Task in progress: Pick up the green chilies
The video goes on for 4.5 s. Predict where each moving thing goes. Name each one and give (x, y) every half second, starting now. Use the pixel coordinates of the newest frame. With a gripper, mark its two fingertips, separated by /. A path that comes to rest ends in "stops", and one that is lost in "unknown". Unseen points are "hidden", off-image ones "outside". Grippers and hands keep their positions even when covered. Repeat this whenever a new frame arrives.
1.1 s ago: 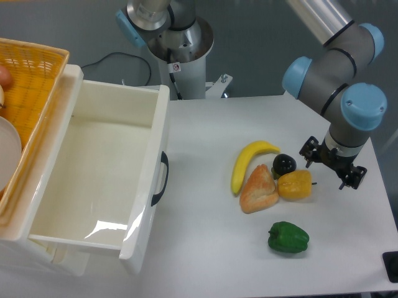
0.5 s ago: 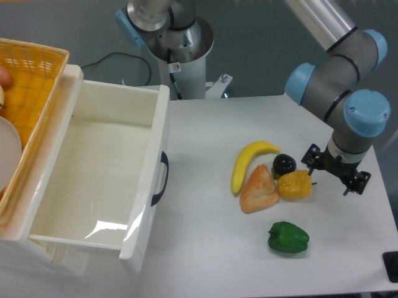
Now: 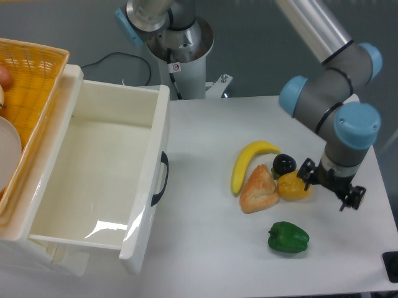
green bell pepper: (289, 237) (289, 237) (289, 237) (289, 237) (289, 237) (289, 237) (289, 236) (289, 234) (290, 230) (301, 210)
gripper: (341, 204)/(308, 187) (326, 230)/(300, 204) (319, 254)/(300, 223) (309, 256)/(298, 223) (302, 252)/(295, 219) (296, 255)/(290, 222) (289, 254)/(284, 226) (284, 246)/(279, 228) (299, 240)/(290, 226) (311, 213)/(299, 201)

